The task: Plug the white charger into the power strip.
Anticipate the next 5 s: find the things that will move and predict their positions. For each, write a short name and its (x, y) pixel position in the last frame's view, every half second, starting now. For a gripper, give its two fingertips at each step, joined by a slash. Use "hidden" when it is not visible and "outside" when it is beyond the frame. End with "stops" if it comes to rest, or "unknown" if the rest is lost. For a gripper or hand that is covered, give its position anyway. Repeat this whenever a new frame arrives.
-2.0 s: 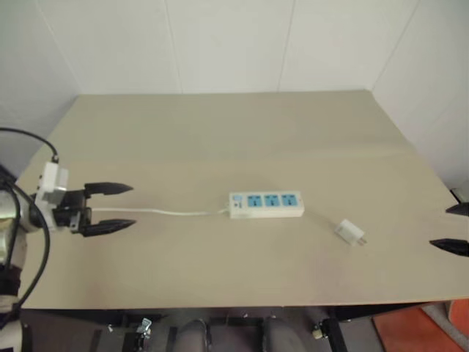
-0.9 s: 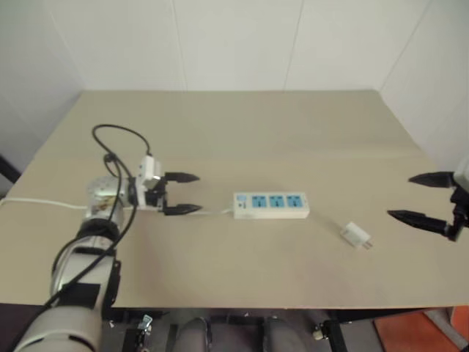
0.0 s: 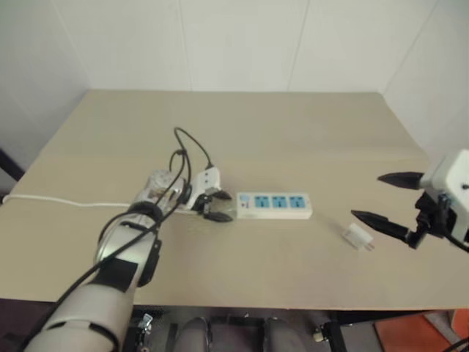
white power strip with blue sockets: (273, 206) (260, 210) (244, 214) (239, 216) (239, 216) (239, 216) (241, 216) (243, 216) (242, 219) (252, 224) (253, 225)
left gripper: (232, 198)/(234, 219) (217, 208)/(219, 219) (200, 217)/(201, 224) (201, 213)/(201, 232) (203, 200)/(204, 228) (212, 199)/(214, 227) (214, 204)/(216, 232) (218, 204)/(221, 229) (218, 206)/(221, 231) (226, 208)/(227, 235) (227, 208)/(228, 235)
right gripper: (377, 178)/(350, 211) (364, 187)/(340, 219) (350, 196)/(331, 227) (349, 196)/(330, 227) (349, 198)/(330, 228) (350, 198)/(331, 229) (352, 195)/(332, 226) (354, 194)/(333, 224) (353, 194)/(333, 224) (351, 194)/(336, 218) (353, 211)/(338, 232)

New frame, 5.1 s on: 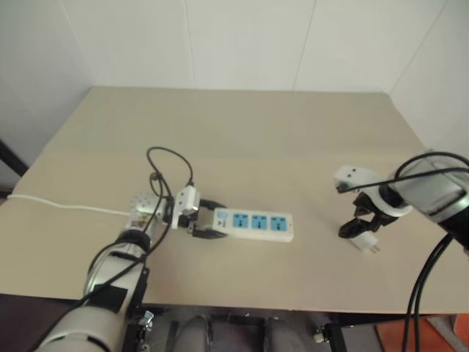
white charger: (363, 239) (363, 239) (363, 239) (363, 238) (358, 225) (323, 185) (283, 186) (243, 187) (237, 201) (232, 206) (233, 208)
right gripper: (354, 215)/(339, 235) (356, 221)/(339, 240) (357, 226)/(341, 242) (356, 228)/(346, 238) (348, 216)/(338, 226) (314, 175)/(305, 186) (277, 174)/(269, 185) (239, 174)/(232, 183) (233, 188)/(227, 200) (228, 194)/(222, 205) (228, 195)/(223, 207)

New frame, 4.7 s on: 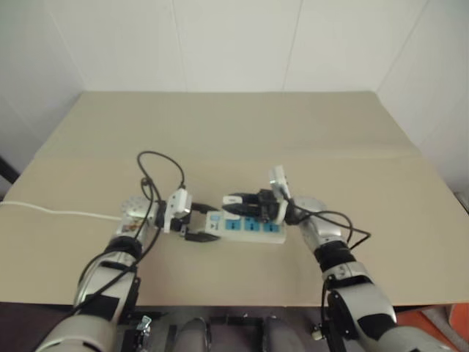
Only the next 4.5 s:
left gripper: (221, 211)/(221, 238) (220, 211)/(221, 238) (220, 211)/(221, 238) (220, 211)/(221, 238) (219, 212)/(220, 238) (218, 212)/(219, 238) (218, 212)/(219, 239) (216, 208)/(215, 238) (190, 197)/(187, 228) (163, 193)/(158, 227)
right gripper: (228, 195)/(222, 207) (228, 195)/(223, 207) (229, 197)/(224, 209) (229, 200)/(224, 212) (227, 201)/(222, 213) (226, 202)/(220, 214) (226, 200)/(221, 219) (240, 198)/(236, 226) (306, 195)/(302, 227) (361, 194)/(358, 229)

